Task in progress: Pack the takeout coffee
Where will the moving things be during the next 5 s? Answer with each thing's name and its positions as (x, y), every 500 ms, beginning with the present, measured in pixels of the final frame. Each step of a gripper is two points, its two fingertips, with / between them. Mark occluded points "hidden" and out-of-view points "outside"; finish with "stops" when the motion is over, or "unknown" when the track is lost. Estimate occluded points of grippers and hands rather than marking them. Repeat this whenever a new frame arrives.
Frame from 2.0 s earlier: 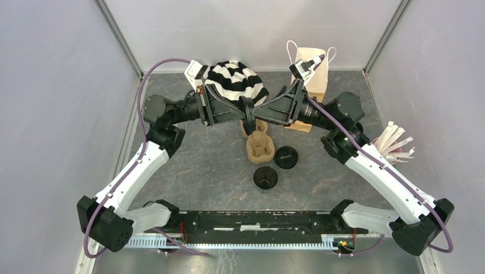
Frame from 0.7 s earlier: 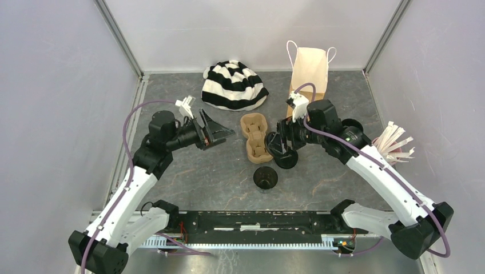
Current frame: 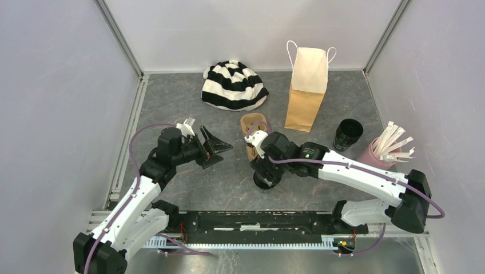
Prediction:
robot's left gripper: (223, 157)/(231, 147) (223, 158)/(231, 147) (223, 158)/(232, 147) (223, 159)/(232, 148) (223, 159)/(232, 148) (223, 159)/(232, 148) (223, 159)/(233, 148) (224, 159)/(233, 148) (240, 167)/(250, 159) (250, 170)/(255, 167) (253, 175)/(255, 174)
robot's right gripper: (262, 177)/(273, 163) (260, 183)/(270, 168) (259, 182)/(270, 166) (257, 180)/(269, 164) (258, 181)/(269, 165) (259, 182)/(270, 166) (259, 183)/(271, 167) (259, 184)/(271, 166) (258, 159)/(275, 144) (272, 173)/(283, 169) (270, 173)/(277, 169)

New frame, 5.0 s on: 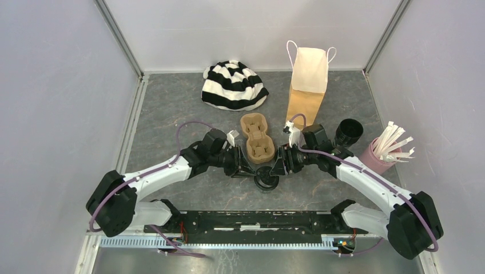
robot's left gripper: (253, 175)/(255, 174) (252, 179)/(253, 179) (247, 182)/(248, 182) (249, 174)/(260, 170) (258, 180)/(263, 179) (253, 182)/(264, 178) (255, 182)/(261, 180) (254, 183)/(262, 180) (253, 181)/(264, 178) (256, 174)/(263, 172) (255, 178)/(258, 177)
robot's right gripper: (270, 173)/(277, 170) (271, 175)/(277, 172) (270, 175)/(277, 173) (271, 175)/(276, 173) (274, 175)/(280, 173) (275, 179)/(280, 177) (275, 182)/(279, 181) (274, 179)/(278, 178) (273, 175)/(278, 174) (274, 180)/(280, 178) (275, 181)/(279, 180)

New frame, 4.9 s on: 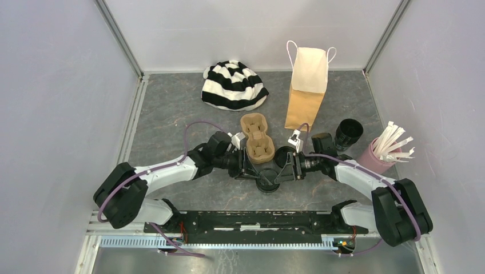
robot's left gripper: (256, 178)/(259, 176) (251, 177)/(260, 174) (250, 173)/(259, 170) (251, 175)/(253, 174) (251, 178)/(254, 177) (252, 181)/(255, 180) (250, 182)/(255, 180) (252, 183)/(255, 182) (259, 193)/(262, 192) (256, 187)/(262, 186) (245, 183)/(255, 182)
robot's right gripper: (275, 181)/(279, 180) (274, 177)/(280, 175) (276, 175)/(282, 174) (278, 174)/(281, 174) (279, 176)/(281, 176) (278, 177)/(281, 177) (278, 177)/(280, 177) (279, 178)/(281, 178) (275, 171)/(278, 170) (277, 167)/(282, 166) (280, 163)/(288, 160)

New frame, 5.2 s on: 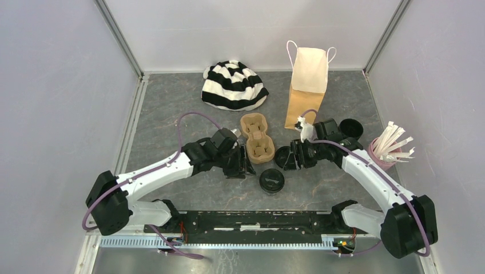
robot's left gripper: (245, 176)/(255, 174) (252, 174)/(258, 171) (255, 177)/(260, 176) (254, 178)/(260, 176) (255, 179)/(260, 177) (255, 180)/(260, 179) (254, 180)/(261, 178) (256, 180)/(262, 178) (257, 182)/(263, 180) (258, 183)/(263, 182) (260, 186)/(264, 185)
robot's right gripper: (283, 168)/(291, 167) (287, 179)/(291, 179) (284, 180)/(288, 180) (284, 181)/(288, 181) (283, 183)/(288, 183) (285, 181)/(291, 181) (288, 179)/(295, 179) (287, 180)/(293, 180) stops

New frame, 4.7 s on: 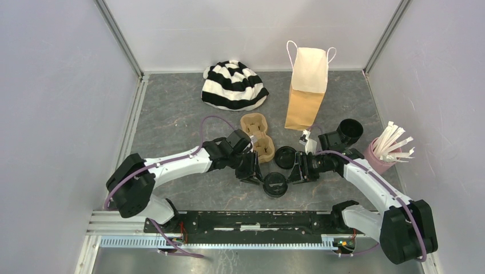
black cup lid: (275, 184) (277, 185) (277, 185) (274, 185) (272, 185) (272, 184) (269, 188) (267, 190) (270, 189) (275, 186) (304, 180)
black coffee cup: (274, 185) (276, 187) (276, 187) (274, 187) (272, 187) (272, 186) (269, 189) (267, 191) (270, 190) (274, 188) (303, 181)
robot's left gripper: (259, 185)/(263, 184) (261, 190)/(264, 189) (257, 187)/(264, 187) (252, 182)/(263, 182) (245, 168)/(262, 170) (223, 137)/(242, 140) (211, 132)/(232, 135) (207, 134)/(227, 139) stops
robot's right gripper: (287, 183)/(292, 183) (286, 182)/(292, 182) (286, 179)/(291, 179) (287, 178)/(294, 177) (283, 171)/(298, 164) (265, 188)/(279, 173) (260, 191)/(276, 176) (255, 190)/(273, 176) (257, 191)/(275, 178) (263, 187)/(281, 176) (291, 178)/(310, 172)

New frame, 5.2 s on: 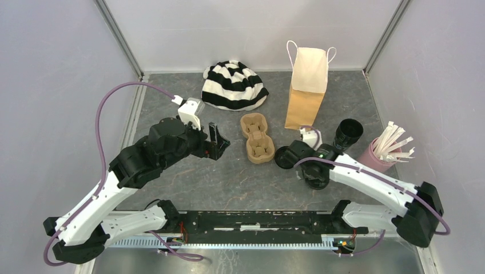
tall black printed cup: (347, 135) (347, 135) (347, 135) (347, 135) (347, 135) (347, 135) (346, 134) (346, 134) (339, 134) stops
robot's right gripper: (306, 173)/(326, 171) (307, 174)/(330, 170) (307, 148)/(331, 147) (339, 120)/(353, 125) (337, 125)/(341, 127) (337, 123)/(340, 125) (338, 123)/(339, 123) (341, 123)/(342, 124) (341, 121)/(341, 121) (336, 121)/(336, 121) (328, 126)/(331, 127)

